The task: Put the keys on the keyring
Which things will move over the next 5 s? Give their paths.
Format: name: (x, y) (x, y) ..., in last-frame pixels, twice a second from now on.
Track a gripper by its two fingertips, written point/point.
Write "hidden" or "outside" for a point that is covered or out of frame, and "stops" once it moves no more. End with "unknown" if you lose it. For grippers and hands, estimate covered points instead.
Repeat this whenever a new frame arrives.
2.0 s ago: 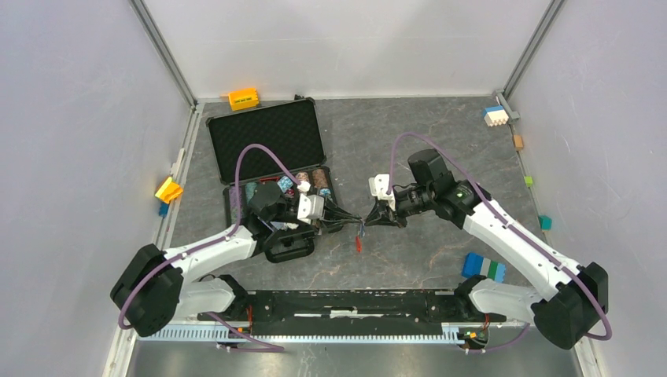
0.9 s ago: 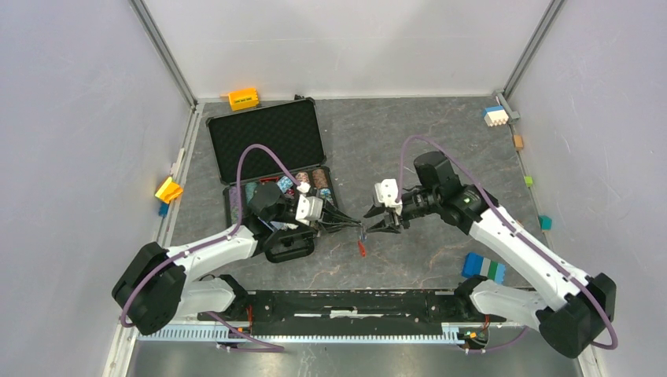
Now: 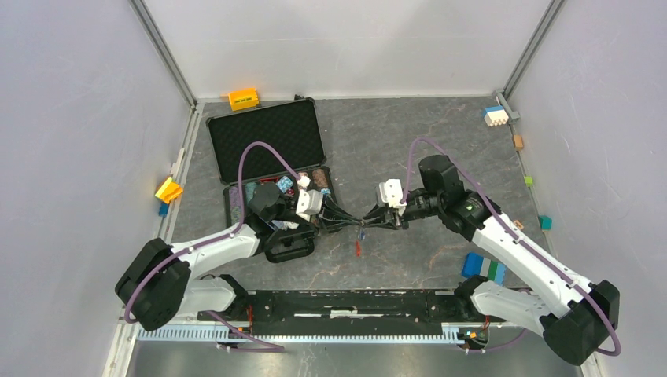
robot's left gripper: (362, 222)/(362, 222) (362, 220)/(362, 220) (362, 219)/(362, 219) (360, 210)/(360, 217) (358, 208)/(357, 219) (360, 209)/(359, 215) (360, 210)/(360, 214) (362, 213)/(362, 215) stops

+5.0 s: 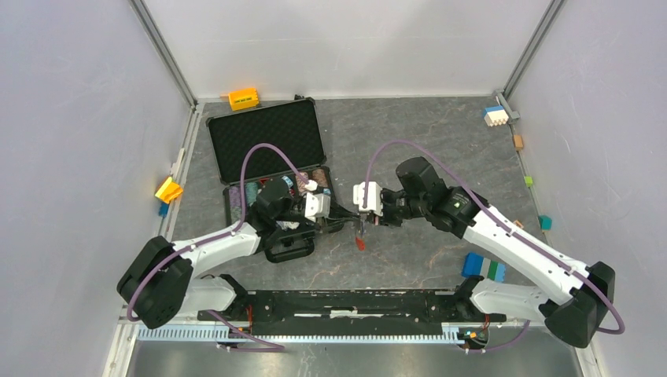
robot's left gripper: (360, 218)/(360, 218) (361, 217)/(361, 217) (360, 221)/(360, 221) (359, 225)/(359, 225) (359, 226)/(359, 226) (359, 225)/(359, 225) (360, 224)/(360, 224) (360, 224)/(360, 224) (360, 223)/(360, 223) (361, 222)/(361, 222) (361, 202)/(361, 218)
robot's right gripper: (366, 219)/(365, 209) (365, 225)/(364, 216) (363, 223)/(363, 223) (362, 228)/(362, 228) (360, 232)/(359, 228) (366, 229)/(364, 221) (362, 227)/(361, 221) (361, 228)/(360, 224) (360, 228)/(360, 226) (361, 224)/(361, 224) (366, 219)/(366, 219)

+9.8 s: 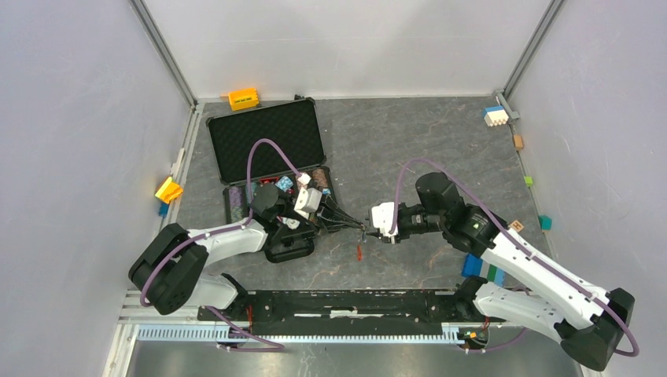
red-headed key: (360, 249) (359, 249) (359, 249) (359, 249) (365, 241) (369, 237) (368, 237) (368, 235) (368, 235) (367, 242) (362, 248)
robot's left gripper: (363, 225)/(363, 225) (363, 225)/(363, 225) (363, 225)/(363, 225) (363, 225)/(363, 225) (364, 217)/(363, 222) (363, 205)/(363, 218) (366, 207)/(366, 213) (368, 210)/(367, 212) (368, 213)/(368, 213) (366, 218)/(366, 218) (363, 226)/(363, 226)
robot's right gripper: (367, 232)/(365, 220) (364, 232)/(363, 223) (364, 230)/(363, 225) (363, 227)/(363, 227) (366, 218)/(366, 218) (369, 215)/(369, 215) (369, 213)/(369, 213) (369, 213)/(369, 213) (369, 213)/(369, 213) (373, 226)/(372, 211) (370, 228)/(369, 217)

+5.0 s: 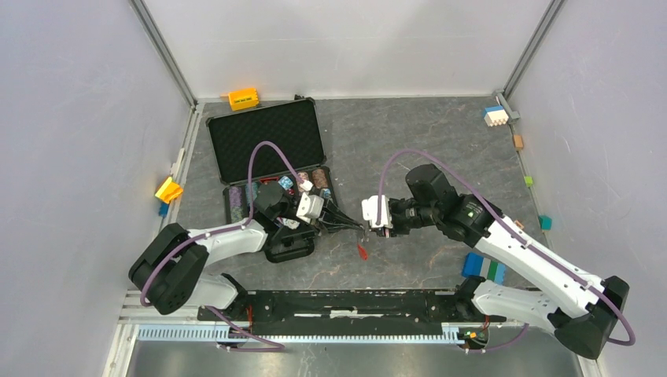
metal keyring: (363, 227) (363, 233) (361, 239) (360, 243) (358, 244) (359, 242) (363, 238) (364, 234) (365, 227) stops
red-headed key: (362, 248) (361, 253) (354, 261) (359, 262) (357, 262) (352, 263) (362, 259) (360, 253) (362, 246) stops
blue-headed key: (367, 236) (364, 243) (361, 249) (362, 249) (361, 250) (360, 251) (365, 247) (365, 243) (365, 236) (367, 231) (367, 231)
robot's left gripper: (362, 226)/(362, 226) (362, 231)/(362, 231) (361, 239)/(361, 239) (359, 243)/(359, 243) (357, 245)/(357, 245) (359, 242)/(359, 242) (363, 236)/(363, 236) (364, 234)/(364, 234) (365, 224)/(364, 227) (365, 211)/(364, 218) (364, 213)/(363, 219)
robot's right gripper: (370, 229)/(368, 218) (366, 233)/(366, 233) (362, 238)/(362, 238) (359, 240)/(359, 240) (365, 241)/(363, 232) (367, 241)/(366, 233) (364, 240)/(363, 235) (363, 235)/(363, 233) (365, 223)/(365, 223) stops

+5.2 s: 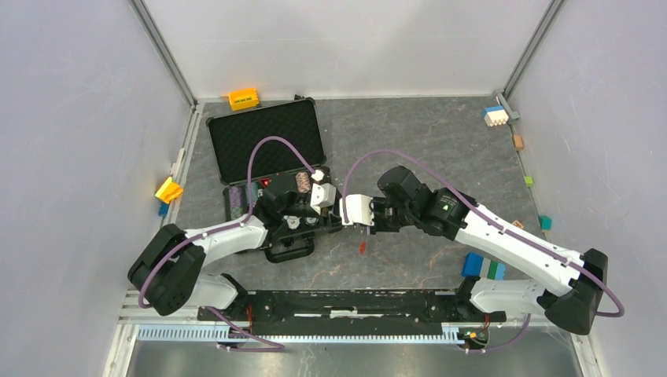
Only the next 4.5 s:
metal keyring: (365, 224) (364, 224) (364, 224) (364, 224) (365, 224) (364, 226) (362, 231) (360, 237) (358, 242) (356, 242)
red-headed key: (363, 244) (365, 240) (367, 241) (366, 244) (367, 242) (364, 244) (360, 252) (356, 258) (351, 261) (344, 259)
blue-headed key: (367, 231) (368, 230) (368, 230) (368, 230) (368, 230) (366, 234) (362, 242) (358, 248) (356, 252) (354, 252)
robot's left gripper: (365, 213)/(364, 218) (365, 214)/(365, 219) (366, 216)/(366, 220) (367, 219)/(367, 220) (367, 220)/(367, 220) (367, 221)/(367, 221) (363, 228)/(363, 228) (359, 238)/(359, 238) stops
robot's right gripper: (369, 220)/(369, 220) (368, 220)/(368, 220) (368, 220)/(368, 220) (368, 221)/(368, 221) (369, 220)/(369, 220) (370, 223)/(370, 212) (373, 233)/(373, 221) (364, 242)/(362, 233) (360, 243)/(360, 242) (359, 242)/(359, 242)

